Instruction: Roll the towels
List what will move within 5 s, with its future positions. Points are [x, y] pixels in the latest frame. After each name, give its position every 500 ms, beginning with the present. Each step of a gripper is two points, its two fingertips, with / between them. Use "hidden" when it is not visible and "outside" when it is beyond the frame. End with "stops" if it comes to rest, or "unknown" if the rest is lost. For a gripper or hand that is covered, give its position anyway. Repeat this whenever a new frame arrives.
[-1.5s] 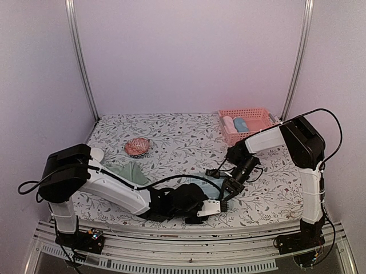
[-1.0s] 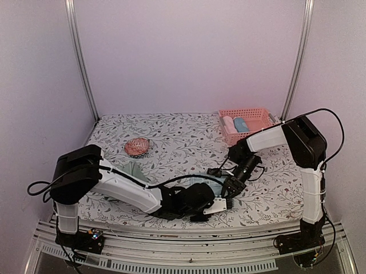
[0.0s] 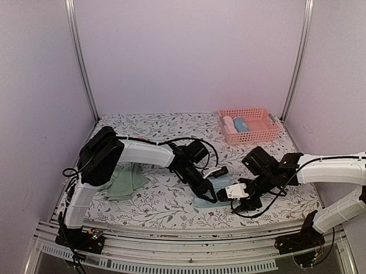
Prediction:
light blue towel: [212, 191] [211, 192] [209, 193] [210, 195] [212, 198] [214, 201] [215, 201] [216, 200] [216, 199] stops
robot's left gripper: [214, 202]/[215, 202] [213, 203]/[214, 203] [192, 196]/[196, 200] [193, 203]/[196, 214] [203, 200]/[203, 210] [207, 206]/[207, 211] [213, 212]/[214, 216] [215, 210]/[216, 212] [214, 209]/[216, 211] [197, 195]/[203, 202] [189, 193]/[194, 205]
robot's right gripper: [232, 213]/[229, 199] [223, 206]/[221, 198] [219, 206]/[218, 203] [217, 205]/[217, 204] [218, 208]/[218, 207] [223, 201]/[221, 199] [242, 163]/[242, 156] [241, 217]/[237, 202] [226, 214]/[223, 202] [222, 205]/[221, 200] [221, 199]/[221, 198]

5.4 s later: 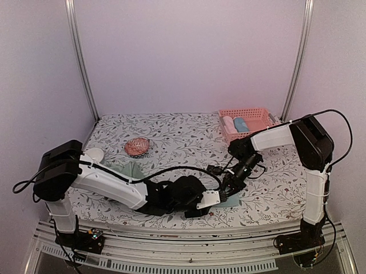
light blue towel: [217, 197] [218, 196] [218, 196] [218, 199] [217, 199] [219, 195] [219, 194] [216, 194] [207, 195] [209, 196] [211, 196]
robot's left gripper: [207, 193]/[209, 207] [210, 195]/[210, 204] [210, 197]/[211, 202] [208, 199]/[208, 203] [208, 200]/[208, 204] [211, 196]/[212, 199] [210, 195]/[211, 197] [208, 195]/[210, 196] [189, 188]/[194, 193] [178, 191]/[185, 198] [191, 189]/[198, 195]
robot's right gripper: [221, 199]/[221, 198] [221, 199]/[221, 197] [225, 187]/[225, 184] [219, 192]/[220, 190] [220, 180]/[222, 177] [237, 161]/[238, 154] [233, 198]/[232, 186] [220, 200]/[218, 190] [211, 196]/[210, 192] [212, 197]/[212, 194] [213, 195]/[213, 193]

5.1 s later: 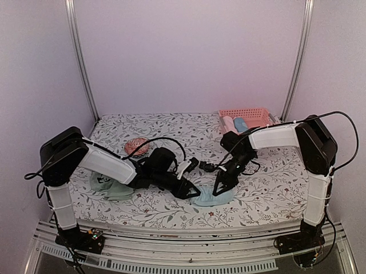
light blue towel: [212, 196] [214, 196] [214, 195] [226, 155] [246, 116] [259, 115] [259, 119] [252, 121] stops
robot's left gripper: [195, 190]/[200, 194] [198, 191]/[201, 193] [195, 189]/[200, 192] [185, 164]/[193, 169] [175, 144]/[185, 149] [173, 142]/[183, 147] [174, 149]/[183, 152] [175, 151]/[184, 154] [175, 153]/[185, 156] stops
robot's right gripper: [214, 195]/[214, 192] [218, 200]/[218, 191] [216, 200]/[216, 195] [226, 162]/[227, 158] [252, 112]/[256, 109] [257, 118]/[262, 117] [259, 125]/[263, 123] [256, 128]/[260, 126] [247, 131]/[256, 128] [247, 127]/[257, 123] [255, 118]/[262, 115]

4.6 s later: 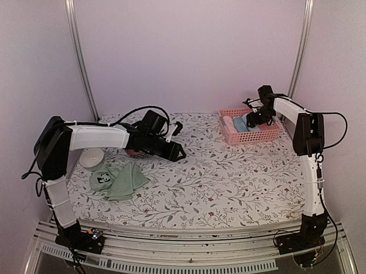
robot's left gripper: [175, 153]/[185, 156] [175, 155]/[184, 158] [173, 157]/[182, 160] [168, 154]/[179, 158] [135, 135]/[154, 141] [129, 162]/[138, 163] [132, 185]/[141, 188] [130, 190]/[136, 192] [131, 192]/[132, 192] [146, 162]/[146, 162] [196, 133]/[204, 137]
robot's right gripper: [247, 125]/[257, 122] [256, 117]/[263, 114] [257, 127]/[263, 123] [257, 127]/[265, 123] [263, 98]/[274, 93] [255, 151]/[261, 142] [250, 158]/[252, 147] [249, 159]/[251, 149] [248, 161]/[250, 151] [248, 159]/[250, 148] [250, 146]/[253, 136]

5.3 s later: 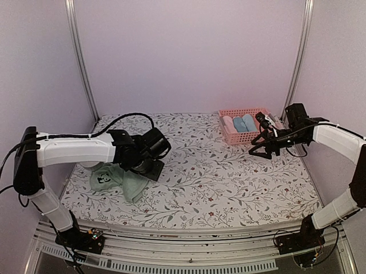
green panda towel: [121, 180] [121, 180] [121, 180] [121, 180] [147, 172] [186, 184] [216, 198] [216, 198] [216, 198] [216, 198] [211, 195]
robot's left gripper: [146, 167]/[159, 173] [146, 178]/[155, 183] [142, 179]/[147, 183] [139, 181]/[146, 186] [154, 165]/[155, 165] [226, 118]/[226, 119] [169, 188]/[174, 195] [165, 176]/[174, 182] [173, 190]/[179, 196] [174, 190]/[176, 192] [169, 172]/[169, 172]
robot's right gripper: [249, 152]/[252, 143] [247, 159]/[249, 151] [247, 159]/[249, 151] [247, 160]/[249, 152] [247, 159]/[249, 152] [259, 139]/[263, 132] [262, 157]/[268, 150] [266, 183]/[270, 177] [263, 199]/[266, 193] [262, 200]/[264, 196] [260, 181]/[260, 181]

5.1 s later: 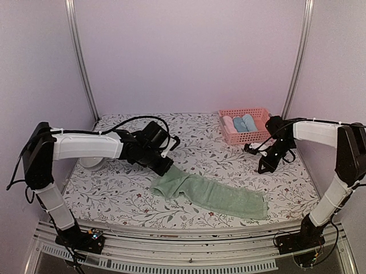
green panda towel: [210, 194] [204, 190] [201, 190] [201, 190] [201, 171] [203, 178] [206, 178] [206, 178] [210, 165] [214, 133] [213, 140]
robot's left gripper: [168, 168]/[168, 168] [157, 158]/[157, 158] [157, 165]/[157, 165] [158, 166]/[158, 166] [162, 151]/[162, 151] [159, 159]/[159, 159] [160, 160]/[160, 160] [160, 160]/[160, 160] [158, 155]/[158, 155] [154, 107]/[154, 107] [153, 120]/[153, 120]
robot's right gripper: [260, 171]/[260, 171] [262, 179]/[264, 174] [255, 199]/[257, 192] [251, 195]/[253, 192] [254, 149]/[254, 149] [265, 203]/[264, 194] [249, 170]/[254, 163] [253, 168]/[256, 165] [262, 160]/[263, 160] [280, 112]/[280, 111] [280, 122]/[281, 121]

